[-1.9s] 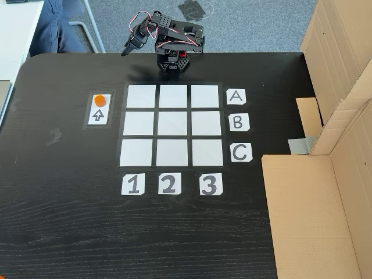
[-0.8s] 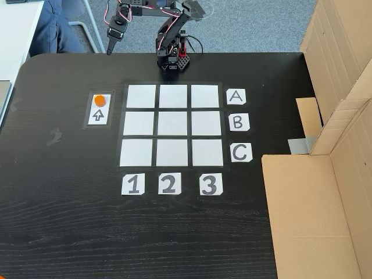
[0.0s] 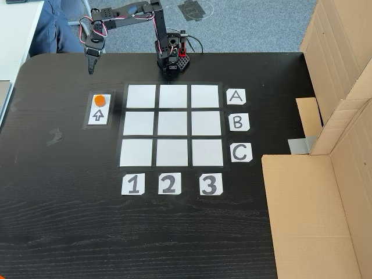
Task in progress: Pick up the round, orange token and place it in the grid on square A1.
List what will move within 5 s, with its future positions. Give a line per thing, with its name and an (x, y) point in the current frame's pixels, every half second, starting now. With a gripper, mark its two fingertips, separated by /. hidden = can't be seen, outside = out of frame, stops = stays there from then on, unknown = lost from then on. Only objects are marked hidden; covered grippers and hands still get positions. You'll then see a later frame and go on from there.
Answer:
round orange token: (100, 101) (100, 101) (100, 101) (100, 101) (100, 101) (100, 101) (100, 101) (99, 101) (93, 93) (91, 74) (109, 66)
gripper: (94, 66)/(91, 74) (93, 80)/(91, 90) (98, 90)/(98, 101) (98, 93)/(98, 104) (99, 97)/(99, 108) (100, 98)/(100, 109) (101, 99)/(101, 109) (101, 99)/(101, 105) (96, 95)/(96, 100) (91, 74)/(91, 80) (110, 63)/(111, 69)

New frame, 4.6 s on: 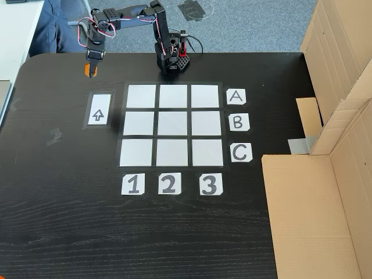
round orange token: (91, 70) (113, 65) (125, 69) (133, 75) (137, 81) (138, 85) (140, 88) (141, 91) stops
gripper: (93, 70)/(92, 75) (115, 64)/(116, 70) (133, 70)/(135, 75) (140, 75)/(142, 80) (137, 81)/(140, 86) (139, 85)/(142, 90) (140, 88)/(143, 93) (141, 90)/(144, 95) (141, 91)/(144, 96) (140, 91)/(144, 98) (136, 91)/(144, 102)

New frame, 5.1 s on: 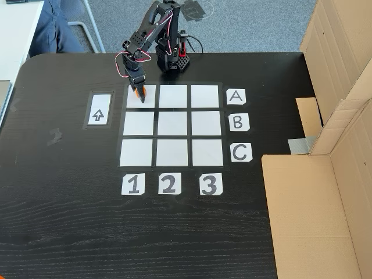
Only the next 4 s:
gripper: (134, 91)/(141, 103) (115, 85)/(120, 97) (98, 58)/(100, 69) (98, 31)/(96, 41) (109, 36)/(104, 45) (118, 50)/(114, 56) (122, 52)/(122, 52) stops

